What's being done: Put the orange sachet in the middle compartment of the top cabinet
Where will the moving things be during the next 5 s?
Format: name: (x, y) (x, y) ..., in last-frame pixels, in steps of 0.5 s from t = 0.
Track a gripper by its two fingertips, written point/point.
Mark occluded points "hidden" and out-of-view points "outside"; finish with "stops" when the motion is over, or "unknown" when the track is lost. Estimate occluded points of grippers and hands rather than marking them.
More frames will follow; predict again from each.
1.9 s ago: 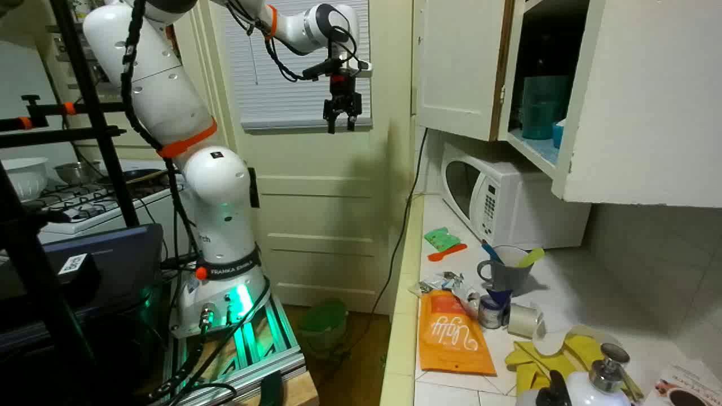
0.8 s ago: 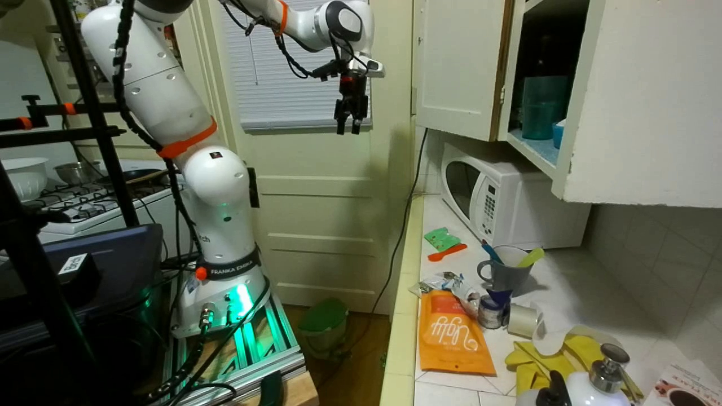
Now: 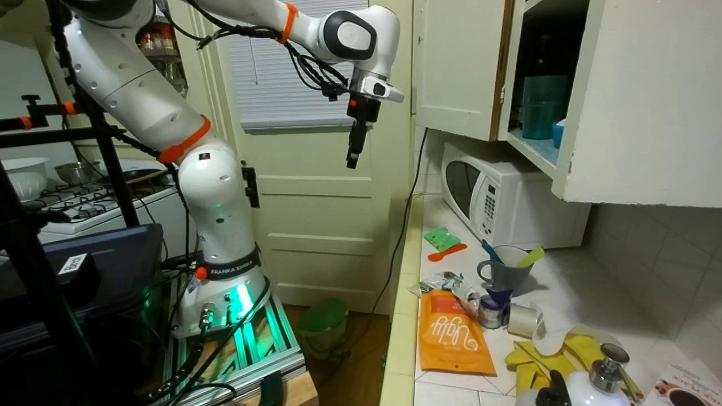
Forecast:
gripper: (352, 169)/(351, 162) (354, 174)/(360, 165) (352, 214)/(372, 197) (378, 245)/(406, 221) (409, 277)/(443, 249) (416, 285)/(456, 259) (447, 321)/(493, 290) (433, 357)/(483, 327) (432, 359)/(482, 332) (428, 340)/(470, 318) (418, 343)/(459, 322)

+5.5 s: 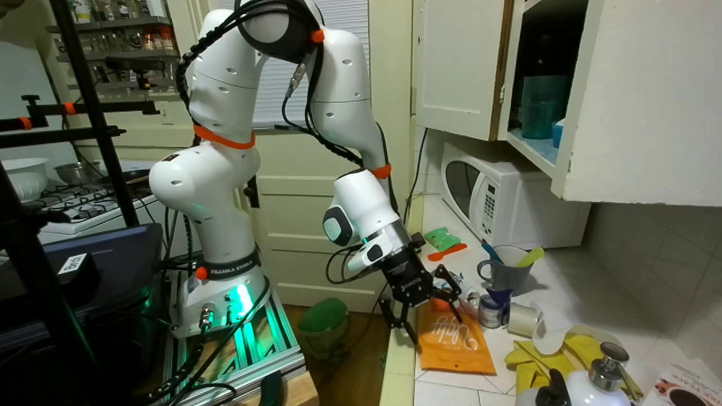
orange sachet: (453, 334) (453, 334) (453, 334) (453, 334) (456, 334) (464, 335) (471, 335) (478, 336) (487, 348) (495, 339) (512, 286)
gripper: (419, 341)/(460, 321) (420, 340)/(459, 321) (417, 349)/(455, 331) (420, 357)/(460, 339) (426, 355)/(464, 335) (440, 345)/(470, 326) (449, 349)/(459, 342) (456, 329)/(456, 329) (466, 361)/(466, 360) (491, 330)/(491, 330) (512, 273)/(512, 272)

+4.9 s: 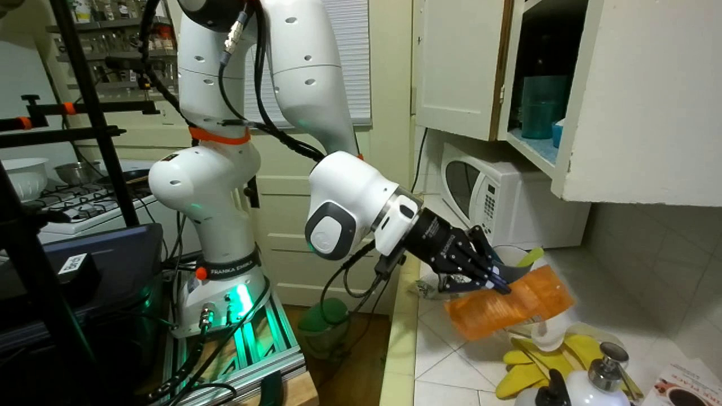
orange sachet: (509, 302) (520, 243) (517, 233) (494, 195) (489, 137) (489, 74) (488, 29) (486, 6) (489, 5) hidden hidden
gripper: (507, 290)/(508, 290) (520, 226)/(520, 225) (517, 215)/(517, 214) (492, 181)/(492, 181) (487, 118)/(487, 118) (482, 55)/(482, 55) outside outside outside outside outside

